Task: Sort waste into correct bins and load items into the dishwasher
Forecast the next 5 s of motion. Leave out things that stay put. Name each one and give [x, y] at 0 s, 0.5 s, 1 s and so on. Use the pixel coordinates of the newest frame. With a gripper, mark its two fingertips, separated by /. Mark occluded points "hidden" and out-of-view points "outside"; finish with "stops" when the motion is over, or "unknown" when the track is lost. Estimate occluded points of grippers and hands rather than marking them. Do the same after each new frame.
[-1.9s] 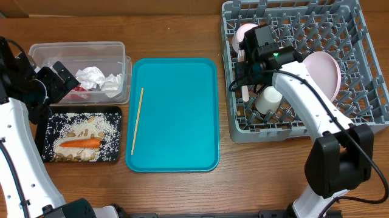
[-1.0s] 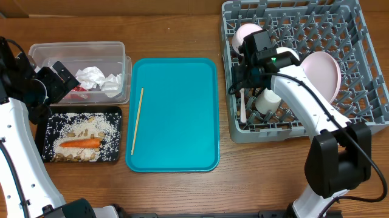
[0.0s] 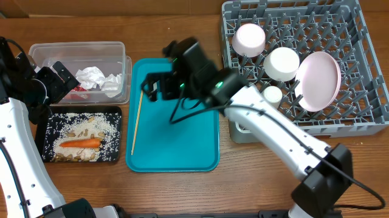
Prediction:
wooden chopstick: [137, 121] [137, 121] [137, 121] [137, 121] [136, 121] [135, 121] [135, 121] [135, 121] [139, 121] [145, 120] [156, 116]
robot's right gripper: [141, 90]/[169, 86] [131, 106]/[147, 105] [129, 112]/[138, 111] [132, 111]/[132, 111] [138, 116]/[138, 116] [136, 117]/[136, 117] [134, 116]/[134, 116] [135, 116]/[135, 116] [133, 117]/[133, 117] [134, 118]/[134, 118] [152, 112]/[152, 112]

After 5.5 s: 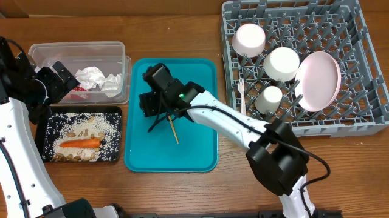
wooden chopstick: [167, 112] [167, 112] [167, 112] [167, 112] [167, 112] [167, 112] [167, 112] [167, 112] [175, 94] [220, 71] [250, 64]
robot's right gripper: [143, 105]/[159, 100] [158, 105]/[173, 99] [152, 113]/[168, 106] [156, 110]/[164, 106] [159, 110]/[167, 107] [160, 110]/[167, 107] [162, 108]/[165, 107] [164, 108]/[164, 108] [165, 93]/[165, 93] [227, 58]/[227, 58] [255, 59]/[255, 59]

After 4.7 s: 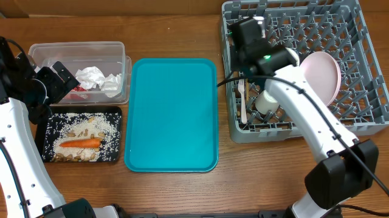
wooden chopstick: [246, 62] [253, 65] [246, 73] [242, 78] [240, 79] [237, 91] [236, 95] stops
robot's right gripper: [247, 55]/[247, 55] [251, 60]/[251, 60] [243, 67]/[243, 67] [240, 71]/[240, 71] [238, 71]/[238, 71] [234, 72]/[240, 72] [235, 59]/[255, 59] [237, 46]/[268, 46] [237, 46]/[268, 46] [236, 46]/[268, 46] [244, 42]/[278, 42]

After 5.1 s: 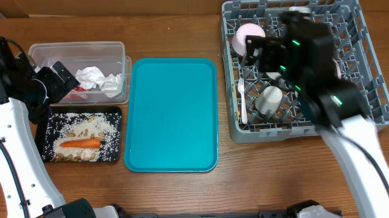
robot's right gripper: [252, 41]/[287, 41] [295, 93]/[332, 95] [296, 113]/[329, 114] [287, 117]/[318, 116] [284, 120]/[313, 120] stops

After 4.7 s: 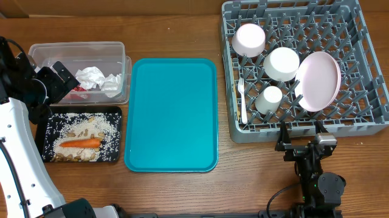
robot's left gripper: [51, 106]/[77, 81] [45, 107]/[72, 81] [48, 126]/[82, 102] [89, 154]/[115, 131] [106, 141]/[126, 125] [113, 128]/[139, 124] [116, 132]/[144, 131] [109, 126]/[142, 131] [104, 127]/[138, 129] [102, 128]/[135, 128] [102, 128]/[135, 128]

